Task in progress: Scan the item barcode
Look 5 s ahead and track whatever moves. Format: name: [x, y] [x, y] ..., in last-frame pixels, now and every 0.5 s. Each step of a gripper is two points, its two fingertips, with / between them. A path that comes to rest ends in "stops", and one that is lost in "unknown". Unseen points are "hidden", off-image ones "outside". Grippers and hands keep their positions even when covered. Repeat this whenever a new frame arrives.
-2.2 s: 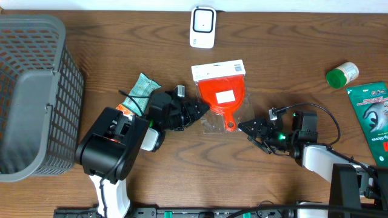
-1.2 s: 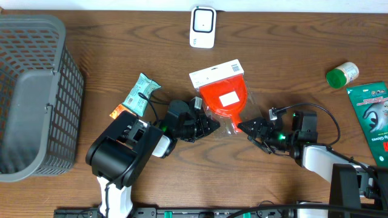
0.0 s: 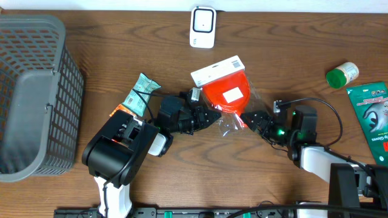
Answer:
red dustpan in clear packaging: [229, 94] [226, 92] [224, 90] [222, 90] [218, 87] [215, 88] [213, 91] stops
robot's left gripper: [220, 115]/[220, 115] [219, 116]/[220, 116] [199, 113]/[206, 109] [196, 114]/[202, 109] [196, 113]/[202, 110] [195, 114]/[202, 110] [195, 114]/[202, 110] [195, 113]/[203, 109] [195, 114]/[205, 109] [202, 117]/[213, 115] [203, 117]/[213, 114]
robot's right gripper: [241, 116]/[253, 126] [233, 116]/[245, 126] [248, 119]/[258, 133] [250, 108]/[264, 118] [233, 101]/[246, 107] [223, 123]/[223, 123] [220, 115]/[220, 115] [221, 113]/[221, 113] [225, 124]/[229, 125] [226, 124]/[239, 128] [225, 119]/[242, 125]

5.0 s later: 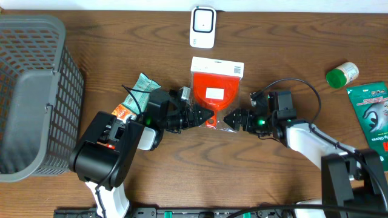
red dustpan in clear packaging: [215, 93] [215, 93] [215, 92] [215, 92] [215, 91] [215, 90] [214, 90] [214, 90] [212, 90] [213, 87] [214, 83]
robot's left gripper: [203, 117]/[213, 114] [203, 117]/[214, 114] [203, 117]/[214, 114] [203, 117]/[214, 114] [203, 117]/[214, 114] [203, 118]/[214, 115] [207, 120]/[217, 118] [207, 120]/[217, 118] [210, 121]/[221, 120] [214, 123]/[215, 123] [214, 123]/[215, 123]
robot's right gripper: [225, 119]/[242, 125] [222, 113]/[230, 119] [223, 118]/[228, 122] [223, 114]/[228, 118] [225, 116]/[225, 116] [224, 115]/[224, 115] [223, 114]/[223, 114] [222, 113]/[222, 113] [217, 113]/[217, 113] [218, 113]/[218, 113] [213, 108]/[221, 114]

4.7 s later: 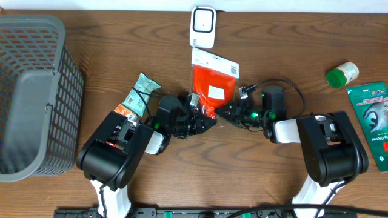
red dustpan in clear packaging: [213, 85] [214, 82] [201, 77] [194, 72] [203, 70] [216, 69] [216, 64] [208, 55] [184, 40] [161, 38] [167, 37]
robot's left gripper: [214, 123]/[215, 123] [215, 121]/[216, 121] [205, 110]/[206, 110] [198, 105]/[198, 104] [207, 101]/[207, 101] [207, 113]/[207, 113] [199, 104]/[199, 105] [196, 103]/[196, 104] [181, 88]/[181, 89] [172, 77]/[172, 78] [167, 74]/[168, 74]
robot's right gripper: [215, 110]/[220, 115] [217, 105]/[224, 111] [240, 98]/[244, 106] [237, 108]/[243, 116] [237, 109]/[244, 117] stops

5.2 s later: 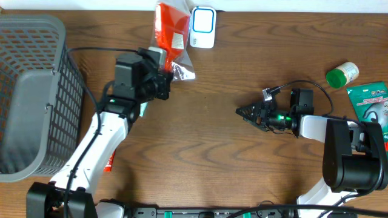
red dustpan in clear packaging: [172, 36] [161, 30] [188, 35] [195, 36] [198, 35] [200, 35] [218, 31] [235, 33] [238, 44] [248, 55] [249, 60]
robot's left gripper: [170, 74]/[171, 74] [146, 67]/[148, 67] [161, 67]/[162, 68] [163, 63]/[163, 65] [167, 62]/[168, 63] [168, 63]/[169, 64] [188, 59]/[189, 60] [203, 67]/[204, 68] [221, 90]/[222, 91] [231, 102]/[233, 104] [231, 109]/[233, 110]
robot's right gripper: [237, 112]/[244, 120] [237, 112]/[244, 120] [237, 113]/[244, 120] [237, 113]/[245, 120] [237, 113]/[245, 120] [237, 113]/[245, 120] [238, 114]/[245, 120] [237, 115]/[245, 121] [245, 115]/[260, 120] [270, 104]/[285, 110] [278, 86]/[286, 87]

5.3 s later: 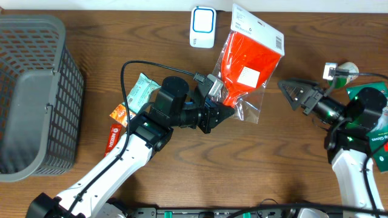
red dustpan in clear packaging: [250, 63] [250, 62] [245, 59] [247, 58] [248, 58] [247, 59] [244, 62] [252, 62] [295, 70] [355, 103] [382, 128]
robot's left gripper: [233, 110]/[234, 111] [233, 109]/[234, 110] [235, 107]/[236, 107] [241, 107]/[242, 107] [240, 109]/[241, 110] [240, 108]/[241, 109] [240, 108]/[241, 109] [232, 106]/[242, 108] [226, 106]/[241, 107] [220, 108]/[237, 109] [215, 111]/[233, 111]
robot's right gripper: [278, 81]/[287, 79] [261, 78]/[266, 73] [255, 75]/[259, 69] [254, 76]/[257, 67] [257, 73]/[258, 67] [261, 66]/[259, 64] [259, 63]/[259, 62] [266, 63]/[266, 63] [312, 65]/[312, 66] outside outside

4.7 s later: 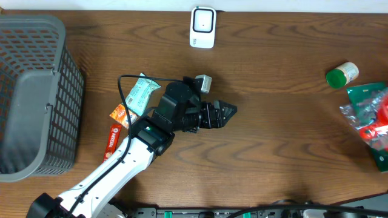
red dustpan in clear packaging: [381, 119] [381, 129] [381, 132] [385, 156] hidden hidden hidden hidden [385, 140] [383, 131] [380, 121]
green pack of gloves: [374, 123] [376, 121] [379, 119] [381, 119] [381, 119] [381, 119] [381, 119] hidden hidden hidden hidden
robot's left gripper: [219, 109]/[236, 110] [213, 112]/[231, 112] [209, 109]/[228, 109] [207, 110]/[226, 109] [206, 110]/[225, 109] [205, 110]/[225, 109] [204, 112]/[224, 110] [203, 111]/[223, 109] stops

